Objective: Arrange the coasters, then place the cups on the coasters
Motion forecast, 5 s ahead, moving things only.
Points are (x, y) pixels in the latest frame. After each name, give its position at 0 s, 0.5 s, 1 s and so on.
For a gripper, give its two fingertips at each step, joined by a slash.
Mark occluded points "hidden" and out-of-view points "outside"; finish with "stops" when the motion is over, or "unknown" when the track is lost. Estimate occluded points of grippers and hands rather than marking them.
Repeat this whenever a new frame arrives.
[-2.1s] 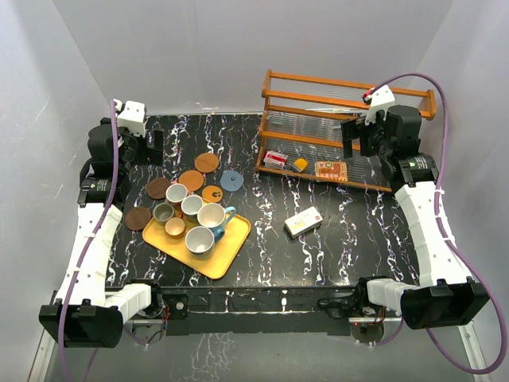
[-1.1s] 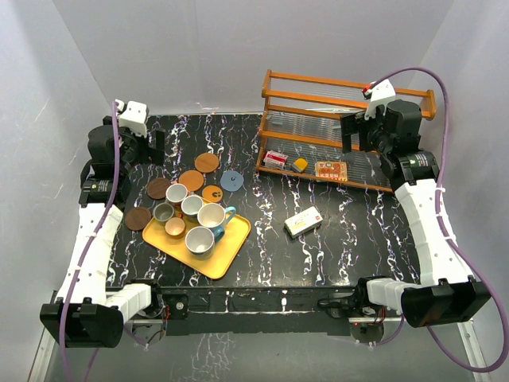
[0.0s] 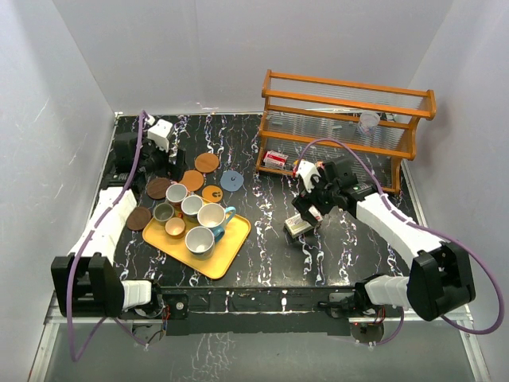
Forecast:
blue round coaster: (231, 181) (231, 181) (231, 181) (232, 181) (238, 185) (241, 192) (243, 199) (245, 204) (246, 205) hidden hidden
robot's left gripper: (163, 154)/(186, 165) (197, 154)/(217, 165) (222, 172)/(238, 179) (225, 175)/(239, 183) (239, 181)/(251, 189) (272, 192)/(283, 202) (255, 195)/(264, 213) (241, 192)/(250, 211) (239, 194)/(248, 213) (242, 197)/(250, 215) (255, 196)/(261, 211)
robot's right gripper: (301, 217)/(316, 197) (304, 210)/(322, 194) (314, 205)/(334, 192) (313, 205)/(333, 192) (315, 204)/(335, 192) (323, 202)/(345, 189) (320, 206)/(340, 192) (320, 207)/(339, 193) (319, 211)/(339, 197) stops

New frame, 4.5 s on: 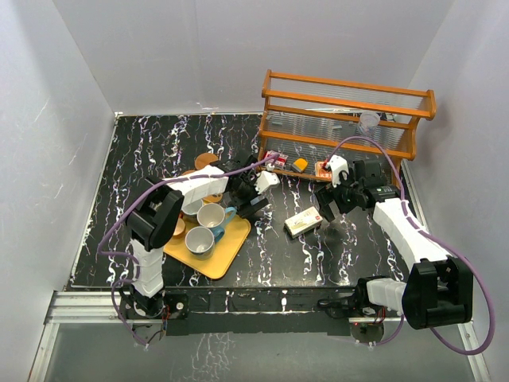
white rectangular box: (303, 222) (303, 222) (303, 222) (303, 222) (303, 222) (303, 222) (303, 222) (303, 222) (303, 222) (296, 227) (285, 235)
wooden shelf rack: (342, 131) (341, 128) (341, 126) (340, 124) (340, 121) (339, 119) (339, 117) (338, 115) stops
orange patterned packet: (331, 170) (330, 168) (330, 165) (329, 163) (328, 160) (328, 158) (327, 156) (326, 153) stops
robot's left gripper: (242, 197)/(250, 215) (254, 196)/(260, 211) (290, 192)/(295, 207) (293, 191)/(300, 210) (274, 183)/(283, 203) (253, 176)/(263, 195) (244, 176)/(255, 195) (234, 171)/(247, 189) (227, 166)/(241, 183) (226, 163)/(241, 180) (217, 158)/(233, 174)
robot's right gripper: (319, 212)/(339, 198) (321, 210)/(341, 198) (340, 202)/(363, 195) (341, 201)/(365, 195) (341, 193)/(364, 187) (336, 186)/(356, 178) (335, 173)/(353, 166) (334, 165)/(353, 159) (324, 178)/(342, 169) (317, 214)/(330, 203) (292, 230)/(301, 215)

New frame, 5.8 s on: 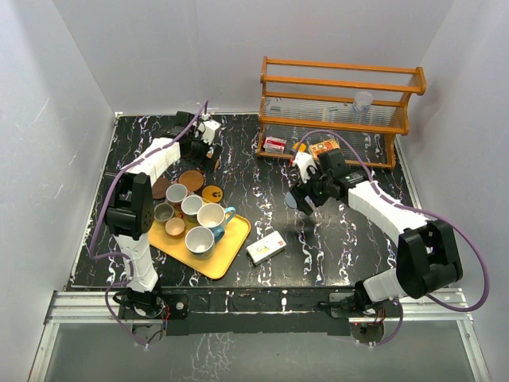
blue round coaster: (297, 198) (297, 198) (297, 198) (297, 198) (297, 198) (297, 198) (297, 198) (297, 198) (301, 198) (315, 195) (326, 194)
small orange coaster with black markings: (212, 193) (212, 193) (219, 197) (237, 205) (244, 208) (246, 208) hidden hidden (282, 199) (293, 196) (301, 194)
light brown wooden coaster: (191, 180) (191, 180) (198, 183) (216, 184) (220, 185) (220, 185) hidden hidden hidden (220, 185) (220, 185)
robot's left gripper: (195, 160)/(213, 171) (202, 177)/(218, 187) (208, 183)/(221, 192) (237, 194)/(247, 202) (252, 199)/(262, 211) (239, 193)/(250, 211) (240, 200)/(251, 218) (244, 201)/(254, 217) (265, 195)/(272, 211) (290, 191)/(296, 206) (299, 187)/(306, 202)
robot's right gripper: (298, 207)/(311, 193) (303, 201)/(317, 189) (304, 200)/(318, 188) (308, 197)/(323, 186) (313, 196)/(329, 185) (313, 196)/(329, 185) (314, 196)/(330, 185) (315, 196)/(331, 185) (324, 192)/(341, 184) (333, 190)/(351, 184) (343, 186)/(363, 182)

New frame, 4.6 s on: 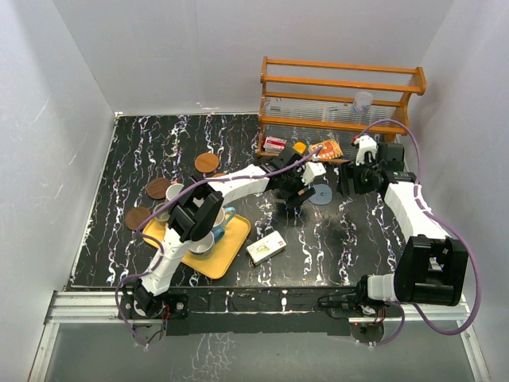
light brown wooden coaster: (220, 185) (220, 185) (220, 185) (220, 185) (220, 185) (220, 185) hidden hidden (221, 185) (222, 186) (229, 192)
robot's left gripper: (293, 189)/(300, 204) (301, 186)/(308, 201) (298, 190)/(305, 206) (297, 189)/(303, 204) (297, 187)/(304, 203) (296, 184)/(304, 203) (288, 186)/(296, 207) (261, 172)/(272, 191) (223, 169)/(239, 183) (211, 176)/(228, 188) (216, 181)/(231, 194)
robot's right gripper: (337, 188)/(356, 183) (344, 185)/(364, 181) stops

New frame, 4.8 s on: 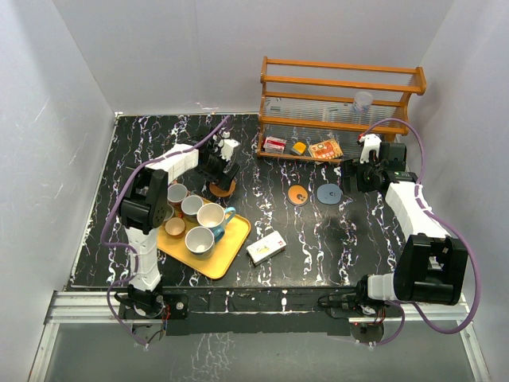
light brown wooden coaster: (222, 186) (238, 198) (260, 208) (275, 216) (285, 222) (302, 225) (320, 228) (321, 228) (320, 232) (317, 235) (316, 237)
robot's left gripper: (212, 178)/(229, 190) (225, 185)/(240, 199) (254, 195)/(265, 212) (270, 200)/(279, 220) (281, 206)/(288, 226) (307, 210)/(311, 232) (327, 206)/(331, 228) (329, 207)/(332, 229) (317, 212)/(319, 235) (311, 214)/(313, 238) (307, 219)/(310, 241)
robot's right gripper: (341, 186)/(365, 181) (341, 186)/(365, 182) (341, 186)/(365, 182) (341, 187)/(365, 182) (342, 187)/(367, 183) (350, 188)/(376, 186) stops

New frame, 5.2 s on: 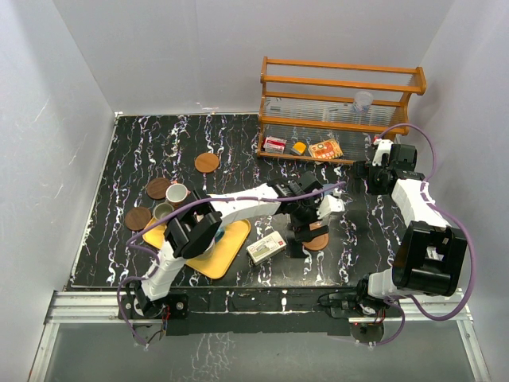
light brown wooden coaster: (315, 238) (314, 238) (314, 238) (320, 235) (330, 228) (336, 224) stops
robot's left gripper: (307, 217)/(310, 240) (297, 223)/(300, 247) (300, 223)/(302, 247) (312, 221)/(317, 245) (320, 216)/(326, 238) (323, 210)/(329, 231) (321, 208)/(329, 231) (312, 212)/(318, 236) (294, 194)/(303, 215) (286, 180)/(298, 198) (286, 186)/(299, 203)
robot's right gripper: (352, 189)/(377, 188) (352, 189)/(377, 189) (352, 190)/(377, 189) (351, 191)/(376, 191) (355, 192)/(381, 192) (358, 192)/(384, 192) (356, 192)/(382, 192) (355, 191)/(381, 192) (349, 191)/(372, 190) (330, 201)/(352, 195) (324, 204)/(344, 197)

